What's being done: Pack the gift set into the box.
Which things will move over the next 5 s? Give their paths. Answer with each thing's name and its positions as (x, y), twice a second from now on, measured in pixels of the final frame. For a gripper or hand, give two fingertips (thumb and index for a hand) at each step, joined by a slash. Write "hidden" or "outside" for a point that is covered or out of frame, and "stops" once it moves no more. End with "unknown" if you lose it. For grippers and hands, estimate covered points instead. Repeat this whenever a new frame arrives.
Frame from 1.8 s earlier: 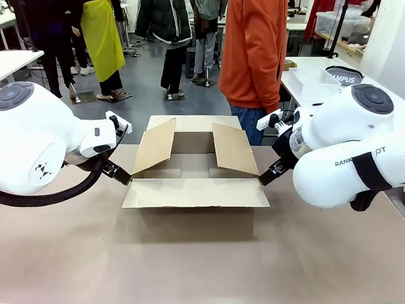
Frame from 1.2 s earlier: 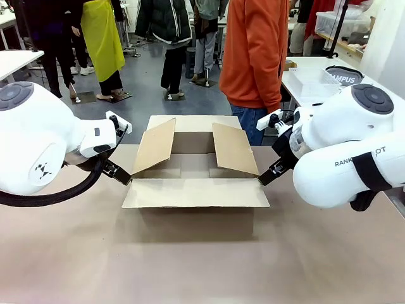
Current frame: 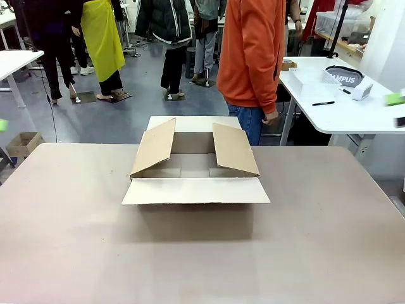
black pen: (323, 103) (323, 103) (325, 96) (327, 85) hidden hidden hidden hidden hidden hidden hidden
hand on the left: (275, 122)/(271, 127) (310, 105)/(306, 109) (334, 91)/(333, 94) (339, 85)/(342, 88) outside outside outside outside outside outside outside
robot's left gripper: (6, 129)/outside outside outside (7, 131)/outside (136, 148)/(109, 151) (137, 144)/(110, 147) (172, 116)/(139, 117) (188, 124)/(155, 121) (182, 145)/(152, 142) (172, 143)/(142, 138) (170, 142)/(141, 137)
robot's right gripper: (391, 121)/(380, 101) outside outside (382, 132)/(373, 110) (271, 134)/(244, 131) (261, 141)/(233, 142) stops

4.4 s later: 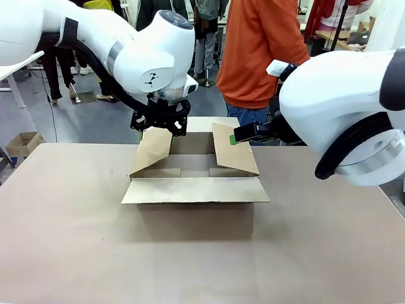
robot's left gripper: (172, 143)/(143, 138) (171, 143)/(142, 138) (156, 129)/(125, 125) (131, 130)/(99, 132) (121, 140)/(92, 148) stops
robot's right gripper: (260, 140)/(232, 141) (260, 140)/(232, 141) (260, 140)/(232, 141) (260, 140)/(232, 141) (260, 140)/(232, 140) (260, 140)/(232, 141) (267, 146)/(237, 150) (266, 140)/(235, 145) (242, 125)/(214, 133) (232, 139)/(206, 149) (246, 131)/(220, 140)

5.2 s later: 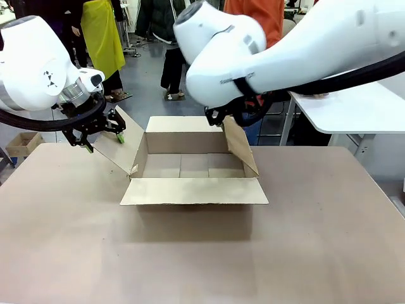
white plastic basket: (314, 83) (311, 82) (299, 75) (276, 82) (266, 96) (258, 87) (214, 84) (196, 121) (191, 149) (192, 159) (192, 161)
grey zippered pencil case: hidden hidden (293, 68) (273, 75) (265, 88) (254, 81) (216, 76) (195, 113) (189, 141) (191, 153) (191, 156)
white digital clock: hidden hidden (302, 73) (281, 83) (271, 97) (255, 91) (207, 83) (188, 124) (183, 155) (184, 166) (185, 168)
black pen: hidden hidden hidden hidden hidden hidden hidden hidden (152, 154) (154, 168) (155, 170)
white marker with black cap: hidden hidden hidden hidden hidden hidden hidden (157, 132) (156, 153) (158, 166) (159, 169)
hand on the left: (323, 91)/(328, 95) (312, 79)/(317, 85) (286, 69)/(292, 78) (254, 72)/(257, 84) (243, 85)/(245, 96) (228, 74)/(227, 87) (185, 63)/(177, 70) (156, 102)/(147, 109) (151, 129)/(140, 137) (166, 122)/(146, 133) outside
hand on the right: outside outside (297, 58)/(310, 62) (290, 66)/(302, 70) (288, 80)/(296, 85) (289, 74)/(292, 84) (254, 75)/(257, 87) (239, 108)/(246, 116) (232, 131)/(241, 139) (226, 120)/(239, 133) (235, 124)/(242, 133)
robot's right gripper: (253, 122)/(226, 130) (282, 124)/(251, 126) (300, 137)/(271, 132) stops

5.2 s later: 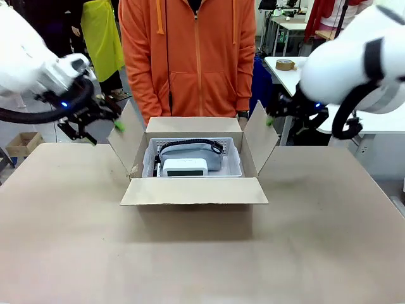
brown cardboard box: (194, 167) (194, 167) (194, 167) (194, 167) (194, 167) (194, 167) (192, 169) (199, 177) (201, 182) (197, 182) (193, 182)
hand on the left: outside outside outside (151, 114)/(151, 131) (141, 128)/(153, 148) (128, 155)/(134, 178) (160, 150)/(166, 166) (177, 147)/(166, 163) (183, 140)/(160, 153) (183, 139)/(159, 151) (182, 137)/(158, 149)
hand on the right: (240, 127)/(244, 134) (241, 128)/(245, 137) (246, 132)/(250, 140) (237, 126)/(243, 132) (231, 136)/(239, 142) (229, 134)/(244, 143) (215, 137)/(227, 138) (222, 157)/(239, 161) (229, 162)/(246, 172) (225, 151)/(241, 164) (221, 140)/(236, 156)
robot's left gripper: (119, 126)/(94, 140) (9, 114)/(19, 147) (7, 117)/(20, 150) (6, 116)/(18, 150) (7, 117)/(19, 150) (6, 117)/(19, 150) (6, 117)/(19, 150) (6, 117)/(19, 150) (6, 117)/(19, 150) (9, 117)/(21, 150) (122, 142)/(123, 160)
robot's right gripper: (297, 128)/(271, 118) (372, 127)/(374, 94) (376, 138)/(379, 105) (380, 135)/(384, 101) (380, 135)/(383, 101) (380, 135)/(384, 101) (380, 135)/(384, 101) (380, 135)/(384, 101) (380, 135)/(384, 101) (378, 135)/(381, 102) (268, 156)/(263, 140)

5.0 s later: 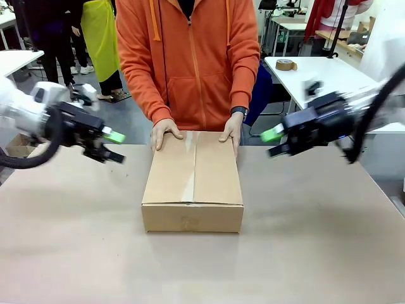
hand on the left: (182, 137)/(158, 149) (182, 137)/(158, 149) (182, 137)/(158, 149) (182, 137)/(158, 149) (182, 137)/(158, 149) (182, 137)/(158, 149) (180, 137)/(158, 148) (180, 137)/(158, 148) outside outside (225, 128)/(221, 132)
hand on the right: (221, 140)/(236, 156) (221, 140)/(236, 156) (221, 140)/(236, 156) (221, 140)/(236, 156) (221, 140)/(236, 156) (221, 140)/(236, 156) (222, 140)/(236, 155) (222, 140)/(236, 155) (236, 125)/(246, 136) (250, 109)/(256, 116) (271, 67)/(277, 67)
robot's left gripper: (122, 142)/(123, 160) (128, 147)/(130, 164) (164, 135)/(164, 130) (171, 153)/(172, 135) (175, 168)/(179, 146) stops
robot's right gripper: (268, 156)/(263, 140) (270, 155)/(264, 140) (223, 142)/(219, 155) (214, 127)/(211, 145) (206, 133)/(205, 151) (207, 152)/(207, 168) (214, 150)/(213, 166) stops

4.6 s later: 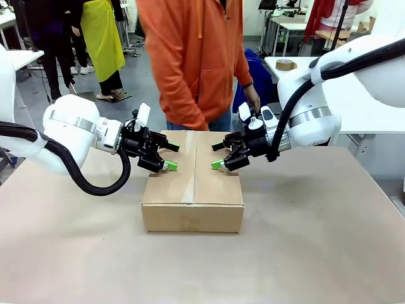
brown tape roll: (285, 65) (285, 65) (288, 61) (246, 75) (219, 84) (215, 87) (208, 94) (202, 102) (200, 106) (200, 108) (200, 111)
hand on the left: outside (225, 128)/(221, 132) (243, 101)/(239, 107) (222, 88)/(220, 93) (204, 63)/(203, 69) (192, 44)/(191, 50) (196, 115)/(191, 120) (199, 186)/(192, 190) (201, 217)/(193, 221) (217, 210)/(201, 220) (225, 196)/(207, 222)
hand on the right: (252, 106)/(258, 112) (275, 57)/(282, 56) (283, 60)/(296, 61) (240, 65)/(251, 71) (216, 68)/(223, 77) (217, 70)/(222, 81) (211, 81)/(216, 93) (204, 93)/(210, 104) (200, 100)/(208, 110) (199, 102)/(208, 111) (198, 104)/(207, 113)

